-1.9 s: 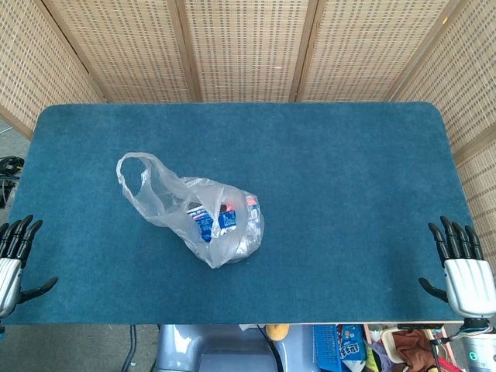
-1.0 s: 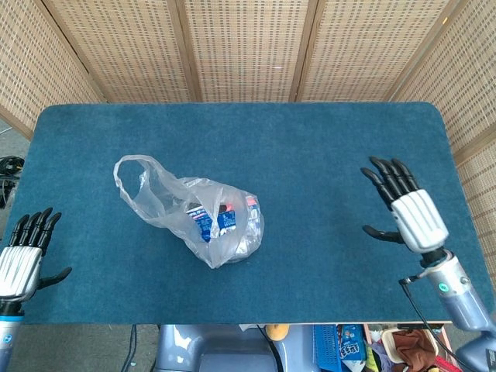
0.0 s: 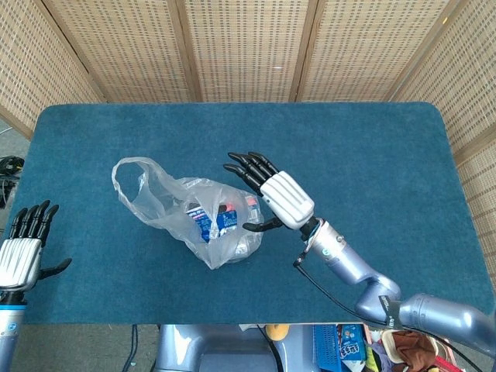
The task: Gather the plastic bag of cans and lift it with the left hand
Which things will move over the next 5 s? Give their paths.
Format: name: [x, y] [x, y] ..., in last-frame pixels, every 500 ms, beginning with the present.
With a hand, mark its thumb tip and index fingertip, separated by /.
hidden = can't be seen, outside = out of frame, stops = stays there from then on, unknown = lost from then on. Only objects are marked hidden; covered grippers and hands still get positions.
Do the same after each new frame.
clear plastic bag of cans: [199, 214] [194, 214] [190, 214] [190, 211] [195, 205] [200, 204] [203, 206] [207, 208] [210, 212] stops
left robot hand: [71, 260]/[58, 205] [68, 257]/[54, 203] [66, 254]/[51, 201] [66, 253]/[51, 200] [66, 253]/[51, 199] [75, 254]/[61, 199] [113, 254]/[100, 188] [135, 242]/[150, 192] [159, 237]/[183, 207] [167, 239]/[205, 216] [152, 234]/[199, 220]
right robot hand: [243, 226]/[224, 166] [217, 225]/[198, 160] [195, 214]/[181, 150] [201, 183]/[189, 133] [226, 158]/[211, 116] [225, 159]/[225, 109] [238, 169]/[232, 123] [241, 173]/[232, 129] [242, 175]/[232, 131] [244, 178]/[235, 135] [248, 176]/[238, 133]

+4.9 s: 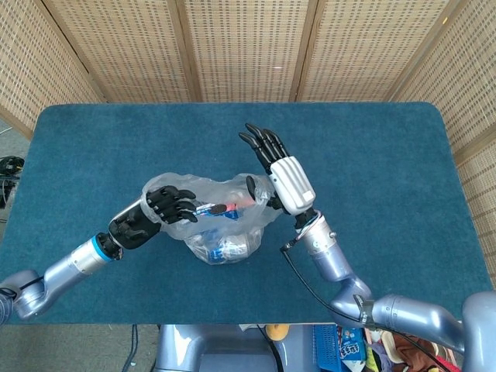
left robot hand: [147, 233]/[197, 221] [171, 236]/[205, 218] [195, 240]/[218, 216] [216, 245]/[237, 213] [230, 251]/[250, 209] [234, 253]/[252, 207] [236, 253]/[254, 204] [252, 253]/[267, 203] [265, 246]/[281, 197] [271, 243]/[286, 195] [270, 243]/[284, 195]
right robot hand: [249, 177]/[239, 134] [243, 174]/[232, 129] [234, 174]/[221, 128] [223, 177]/[208, 132] [219, 178]/[202, 134] [223, 178]/[206, 133] [226, 178]/[209, 133] [218, 183]/[200, 139] [210, 187]/[190, 144] [212, 209]/[193, 146] [237, 216]/[218, 149]

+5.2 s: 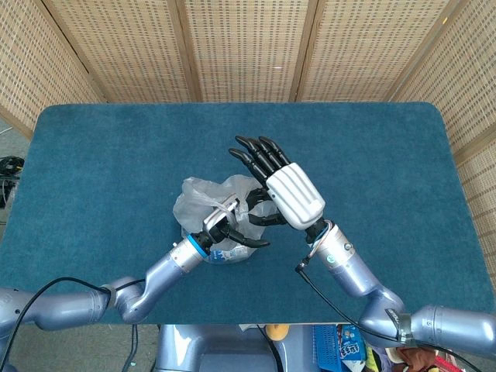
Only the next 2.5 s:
clear plastic bag of cans: [222, 216] [224, 214] [226, 212] [226, 210] [220, 213] [207, 216]
left robot hand: [270, 243]/[283, 195] [268, 240]/[281, 195] [259, 232]/[277, 195] [241, 222]/[262, 195] [212, 208]/[222, 201] [195, 195]/[197, 199]
right robot hand: [250, 217]/[229, 150] [292, 212]/[287, 146] [350, 208]/[355, 149] [382, 219]/[393, 166] [385, 233]/[400, 180] [387, 236]/[405, 182]

